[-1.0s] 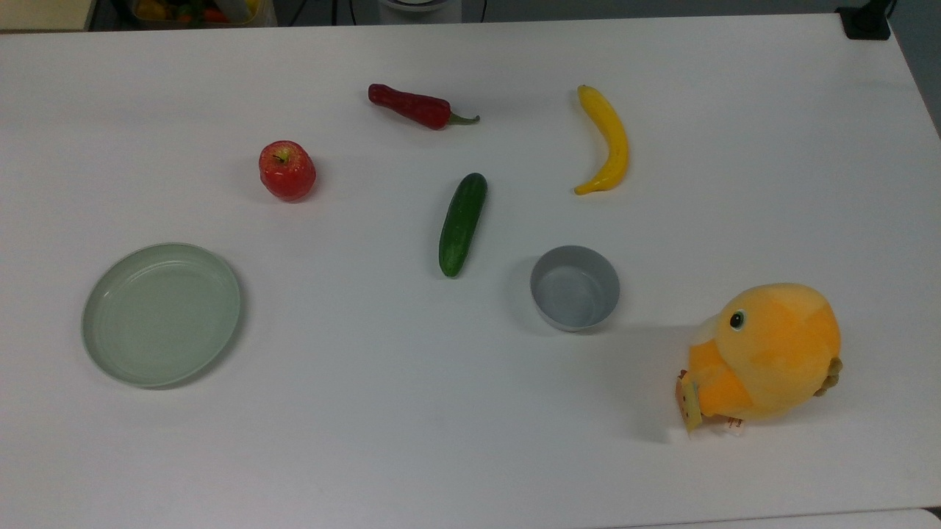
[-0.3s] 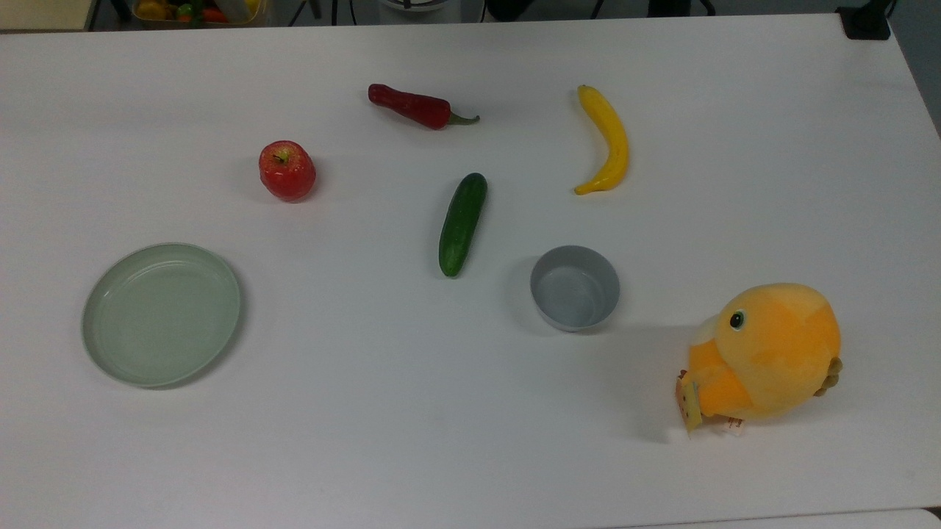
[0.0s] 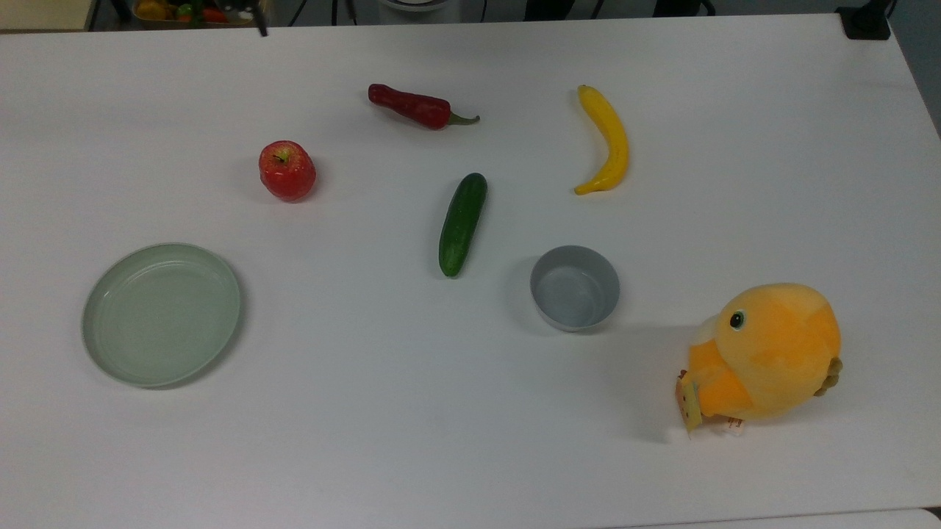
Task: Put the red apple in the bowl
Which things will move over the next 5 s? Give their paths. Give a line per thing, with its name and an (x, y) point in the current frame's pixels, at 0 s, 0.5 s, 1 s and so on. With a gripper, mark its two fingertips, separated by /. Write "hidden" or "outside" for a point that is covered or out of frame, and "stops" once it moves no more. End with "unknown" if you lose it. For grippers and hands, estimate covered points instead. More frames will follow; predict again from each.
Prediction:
red apple: (287, 170) (287, 170) (287, 170) (287, 170) (287, 172) (287, 157) (359, 113) (519, 182) (577, 249) (573, 272) (582, 286)
gripper: (264, 29)/(344, 14) (248, 95)/(318, 78) (254, 154)/(315, 135) (253, 168)/(310, 148) (259, 170)/(301, 155) (257, 153)/(303, 139) (327, 115)/(380, 98) (490, 183)/(542, 171) (548, 251)/(596, 238) (545, 277)/(592, 264) (526, 274)/(592, 258)

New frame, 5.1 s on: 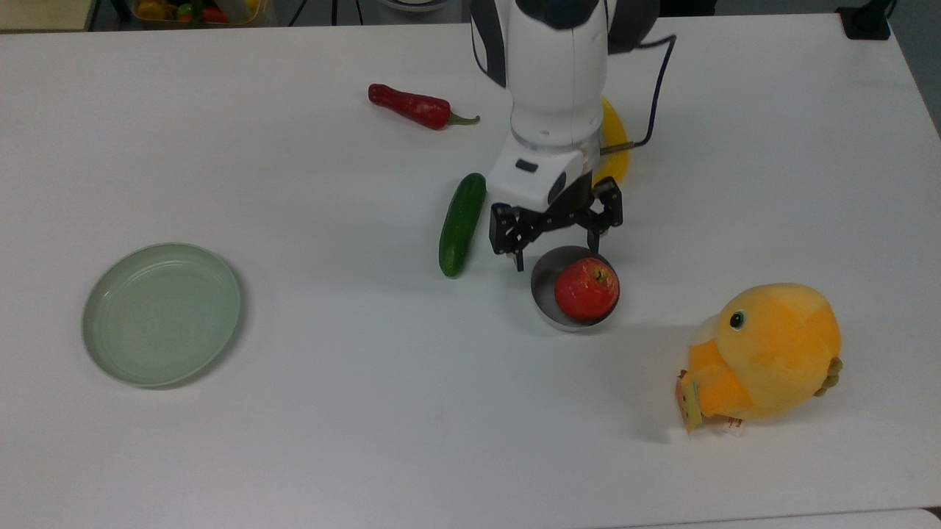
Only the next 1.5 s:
red apple: (587, 289) (569, 293) stops
gripper: (522, 263)/(590, 247) (451, 104)/(533, 95) outside outside

